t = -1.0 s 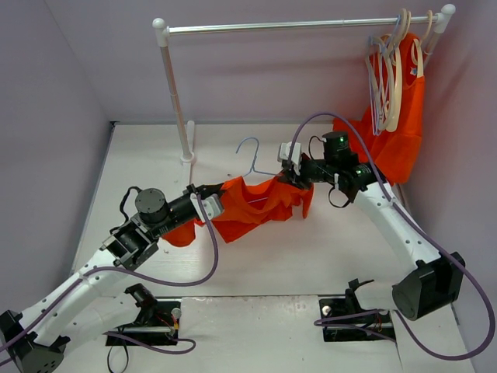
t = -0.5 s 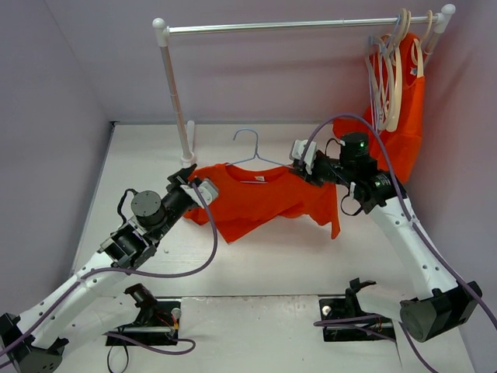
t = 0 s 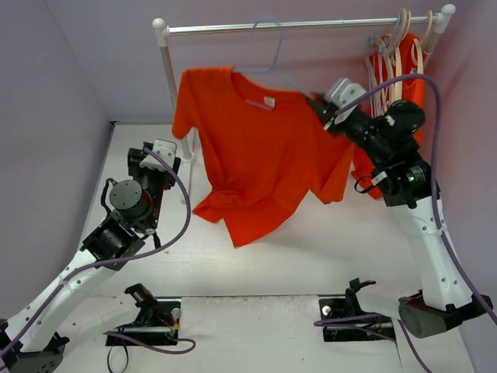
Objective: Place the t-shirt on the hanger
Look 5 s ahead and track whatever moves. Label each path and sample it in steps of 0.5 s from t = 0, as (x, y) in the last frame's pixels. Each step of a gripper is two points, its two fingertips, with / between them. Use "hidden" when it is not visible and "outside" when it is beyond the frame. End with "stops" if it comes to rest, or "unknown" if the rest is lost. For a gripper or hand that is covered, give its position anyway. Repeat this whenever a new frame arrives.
orange t-shirt: (260, 150) (276, 113) (303, 151) (320, 143) (330, 141) (332, 138) stops
blue wire hanger: (268, 78) (295, 43) (310, 81) (345, 65) (352, 69) stops
robot's left gripper: (150, 148)/(166, 152) (144, 152)/(161, 155) (152, 160)/(167, 163) (153, 163)/(169, 166) (154, 165)/(169, 168) (149, 169)/(169, 173) (145, 189)/(170, 193) (151, 211)/(174, 214) stops
robot's right gripper: (308, 97)/(310, 95) (335, 64)/(338, 63) (333, 102)/(335, 101) (358, 84)/(360, 84) (358, 95)/(360, 95) (352, 109)/(390, 103) (362, 173)/(400, 169) (358, 200)/(393, 198) (359, 202)/(393, 203) (359, 202)/(393, 203) unknown

